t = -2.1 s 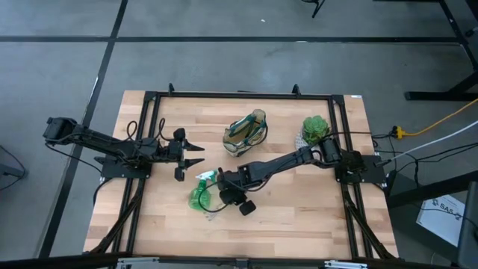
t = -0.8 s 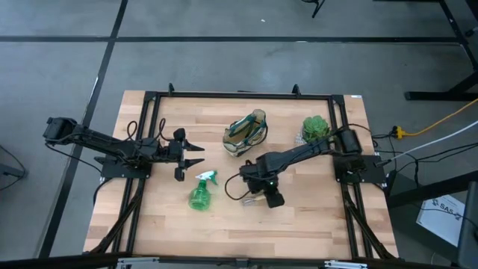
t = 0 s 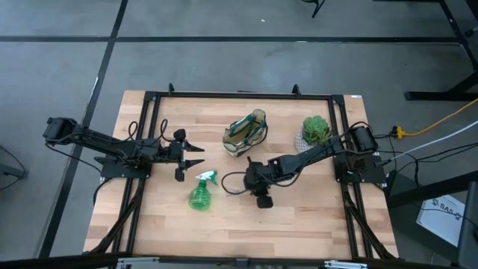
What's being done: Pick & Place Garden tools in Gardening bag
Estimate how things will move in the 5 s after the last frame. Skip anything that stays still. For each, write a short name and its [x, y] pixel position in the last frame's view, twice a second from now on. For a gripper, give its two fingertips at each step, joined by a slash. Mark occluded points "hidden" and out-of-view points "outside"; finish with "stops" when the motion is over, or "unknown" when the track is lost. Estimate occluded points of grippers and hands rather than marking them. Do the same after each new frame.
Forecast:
small hand rake with wooden handle: [243, 189] [238, 190] [233, 189] [227, 191] [230, 180] [233, 162] [234, 144] [235, 126] [245, 123] [250, 114] [243, 124]
robot's right gripper: [251, 194]/[250, 190] [247, 193]/[246, 189] [241, 193]/[240, 189] [231, 194]/[231, 190] [232, 189]/[231, 185] [237, 172]/[236, 167] [237, 156]/[236, 151] [238, 131]/[239, 126] [250, 120]/[250, 116] [263, 106]/[262, 103] [259, 113]/[258, 110]

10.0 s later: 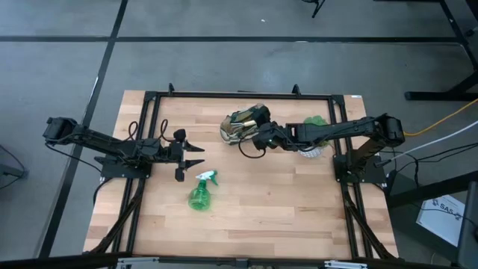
robot's right gripper: [258, 122]/[256, 119] [254, 125]/[253, 117] [252, 117]/[254, 109] [241, 158]/[243, 150] [251, 194]/[249, 185] [252, 198]/[250, 188] [249, 199]/[247, 190] [237, 208]/[235, 199] [234, 208]/[231, 199] [232, 207]/[230, 198] [247, 191]/[244, 181]

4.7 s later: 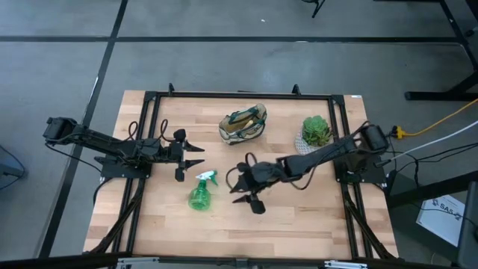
robot's right gripper: [233, 204]/[231, 195] [258, 187]/[256, 178] [287, 178]/[284, 169] [293, 168]/[291, 159] [296, 174]/[293, 165] stops

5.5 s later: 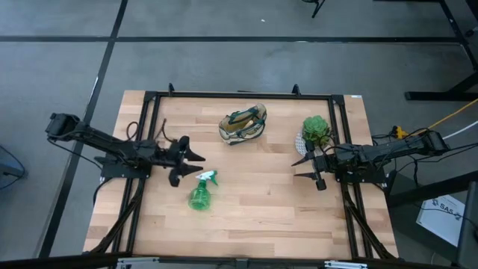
green spray bottle: [202, 192] [202, 192] [202, 192] [197, 191] [192, 190] [194, 193] [198, 197] [212, 205] [221, 203] [227, 182] [225, 144]
robot's left gripper: [205, 161]/[203, 168] [217, 178]/[215, 186] [220, 178]/[219, 186] [216, 179]/[215, 187] [208, 177]/[207, 184] [205, 178]/[205, 180] [214, 185]/[214, 186] [221, 190]/[221, 190] [227, 184]/[227, 184] [230, 165]/[230, 165] [220, 129]/[220, 129]

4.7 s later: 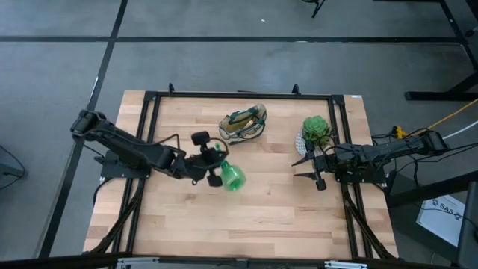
green spray bottle: [229, 170] [227, 131] [237, 116] [243, 113] [236, 103] [239, 110] [242, 117] [243, 120] stops
robot's left gripper: [227, 152]/[227, 152] [217, 114]/[217, 114] [228, 94]/[228, 94] [248, 103]/[248, 103] [244, 100]/[244, 100] [243, 103]/[243, 103] [253, 117]/[253, 118] [257, 123]/[255, 125] [253, 114]/[253, 120] [239, 98]/[245, 104] [233, 98]/[239, 101]

